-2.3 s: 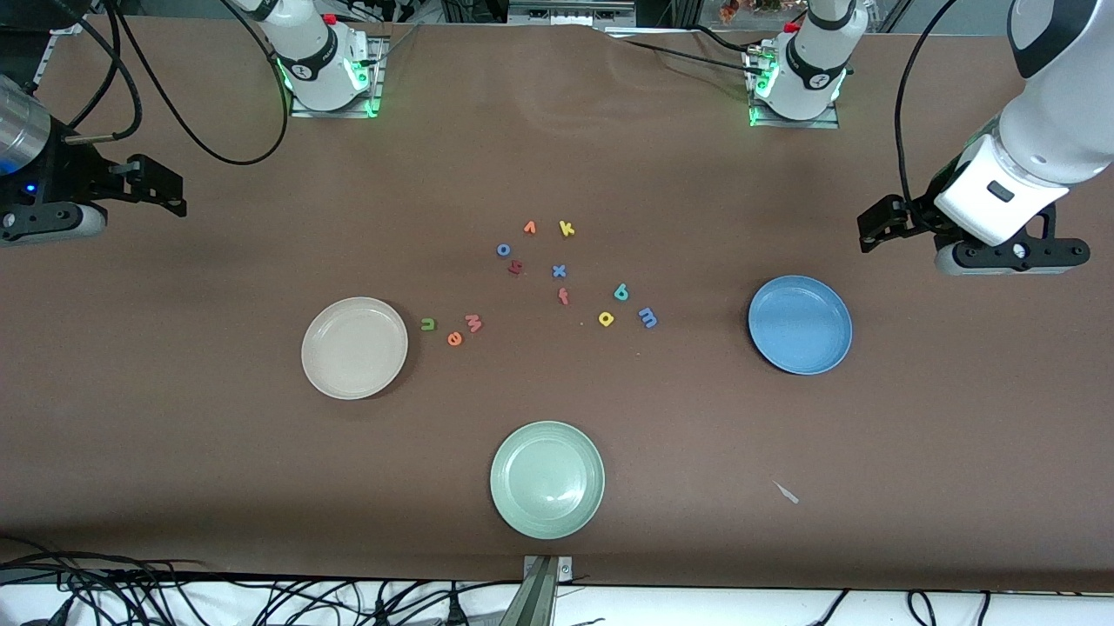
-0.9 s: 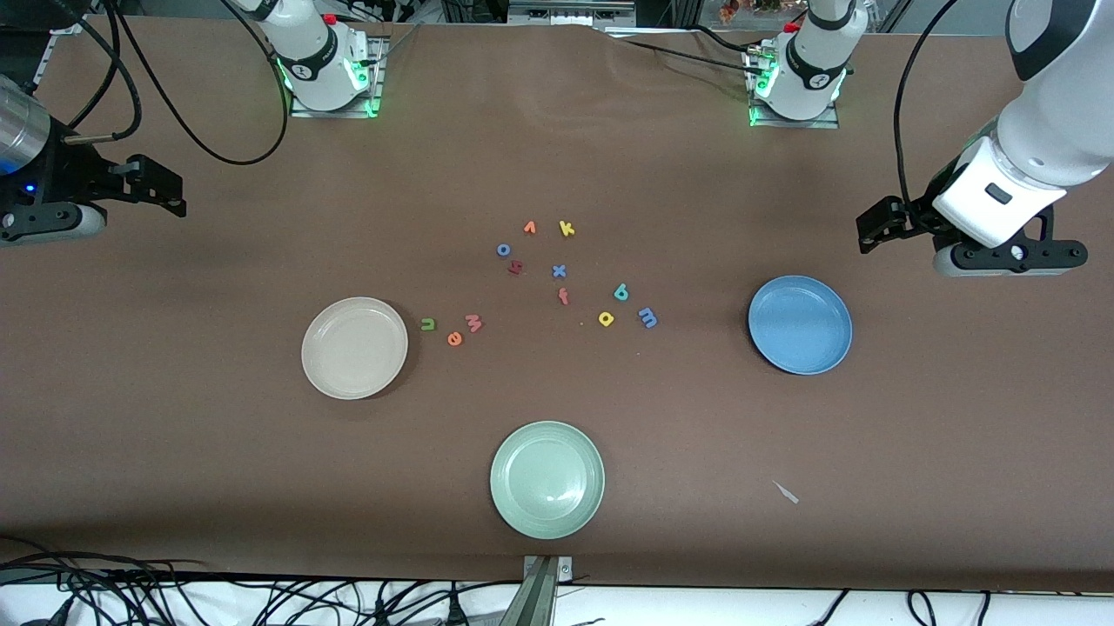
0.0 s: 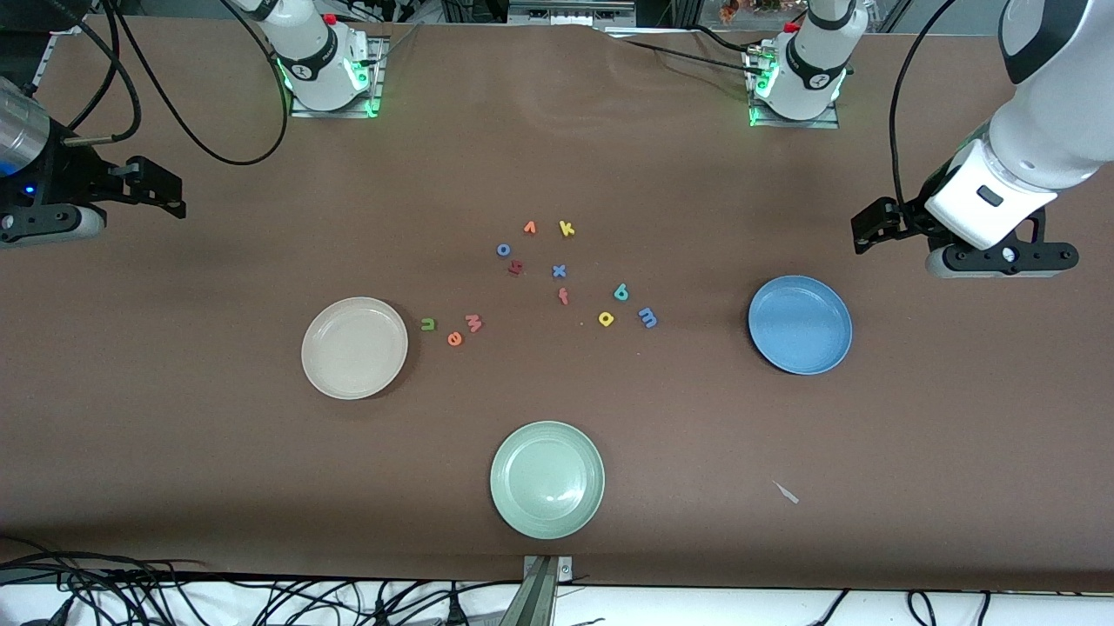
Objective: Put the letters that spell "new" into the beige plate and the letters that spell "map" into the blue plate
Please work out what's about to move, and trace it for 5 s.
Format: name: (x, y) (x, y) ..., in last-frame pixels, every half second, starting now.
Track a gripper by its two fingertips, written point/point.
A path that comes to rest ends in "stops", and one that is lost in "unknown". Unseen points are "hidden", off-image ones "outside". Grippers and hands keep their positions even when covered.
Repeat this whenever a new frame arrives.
robot's left gripper: (857, 246)/(925, 245) (859, 246)/(926, 245) (825, 246)/(891, 248) (714, 280)/(770, 291) (628, 335)/(674, 349) (586, 306)/(629, 323) (586, 304)/(627, 320) (575, 300)/(616, 317) (580, 304)/(617, 319) (595, 314)/(608, 320) (630, 335)/(644, 340)
robot's right gripper: (110, 230)/(183, 221) (108, 237)/(180, 228) (102, 239)/(175, 230) (93, 241)/(165, 234) (95, 245)/(167, 237) (219, 298)/(282, 288) (318, 342)/(375, 337) (395, 358)/(445, 359) (413, 344)/(458, 347) (414, 332)/(458, 337) (418, 328)/(457, 332)

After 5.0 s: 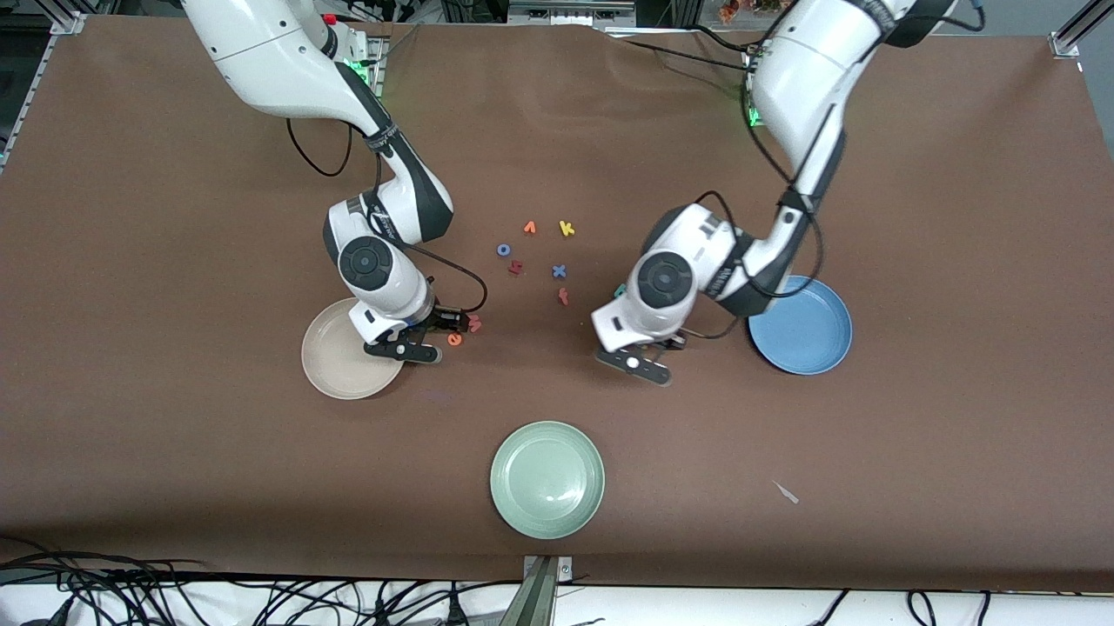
robot's left gripper: (631, 335)/(645, 340) (741, 336)/(755, 343) (774, 312)/(788, 319) (782, 315)/(795, 321) (773, 315)/(788, 322) (757, 317)/(796, 343) (676, 309)/(722, 322) (626, 317)/(668, 304) (622, 326)/(661, 309) (632, 322)/(648, 315) (646, 320)/(658, 316)
robot's right gripper: (418, 328)/(457, 332) (418, 323)/(453, 327) (413, 326)/(445, 329) (417, 328)/(442, 330) (423, 329)/(436, 330) (421, 330)/(434, 331) (359, 343)/(373, 342) (373, 338)/(394, 338) (439, 341)/(464, 343) stops

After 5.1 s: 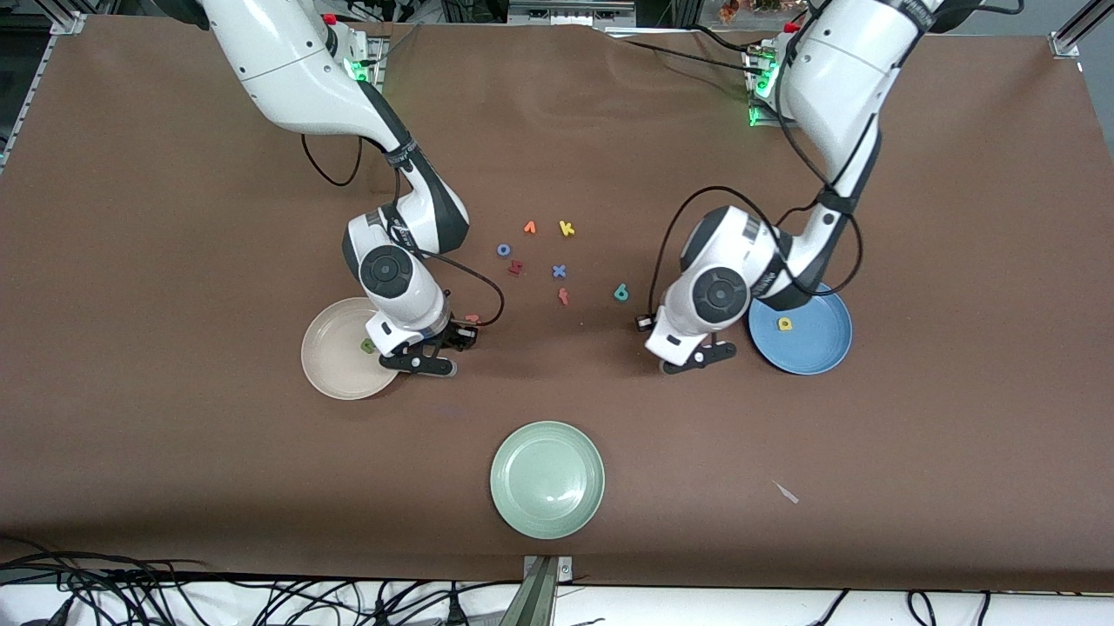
pink letter w: (473, 322) (473, 322) (473, 322) (473, 322) (473, 322) (473, 322) (473, 322) (473, 322) (449, 329) (396, 336) (352, 332)
robot's left gripper: (653, 320)/(666, 316) (757, 329)/(771, 329) (821, 338)/(834, 339) (810, 340)/(824, 343) (787, 338)/(821, 346) (728, 323)/(775, 328) (649, 302)/(696, 303) (611, 283)/(655, 293) (604, 287)/(644, 304) (609, 290)/(635, 303) (615, 294)/(630, 301)
robot's right gripper: (443, 347)/(462, 349) (444, 345)/(457, 347) (382, 346)/(395, 346) (371, 340)/(395, 339) (390, 337)/(418, 338) (455, 319)/(484, 324) (460, 320)/(489, 326) (465, 322)/(484, 326) (460, 327)/(477, 329) (370, 337)/(389, 337) (331, 329)/(352, 327)

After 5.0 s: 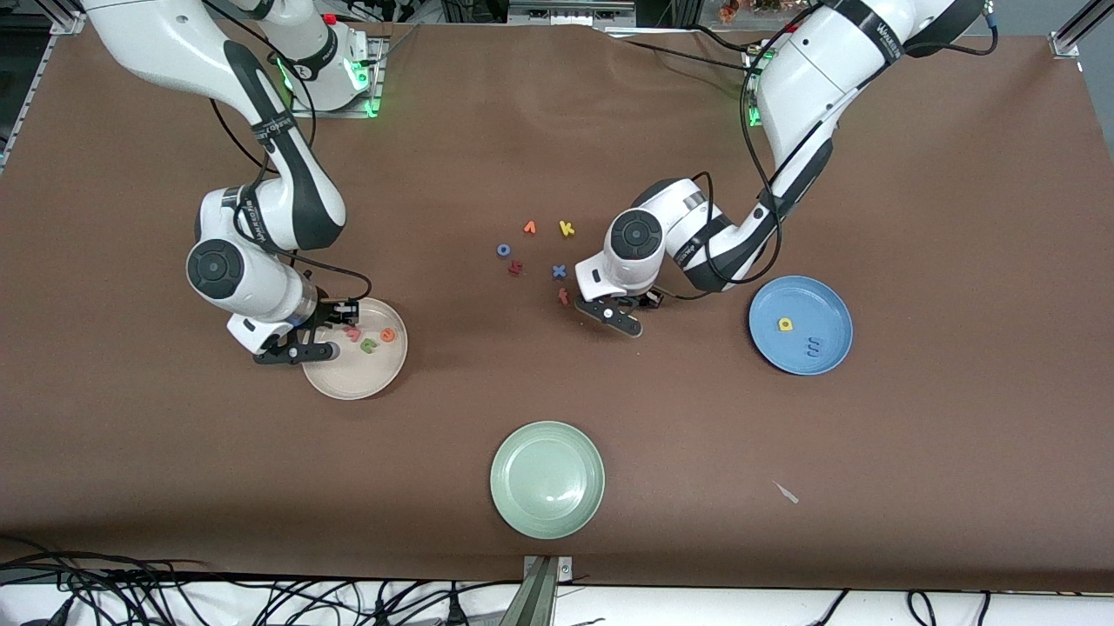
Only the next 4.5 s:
robot's left gripper: (615, 294)/(630, 301) (623, 300)/(635, 306) (699, 309)/(710, 318) (808, 313)/(819, 323) (795, 302)/(817, 325) (819, 298)/(864, 337) (842, 291)/(904, 324) (858, 254)/(928, 261) (863, 220)/(930, 229) (873, 220)/(940, 230)
robot's right gripper: (331, 329)/(352, 327) (318, 335)/(357, 331) (287, 312)/(332, 307) (215, 253)/(278, 246) (197, 233)/(263, 226) (189, 228)/(256, 221) stops

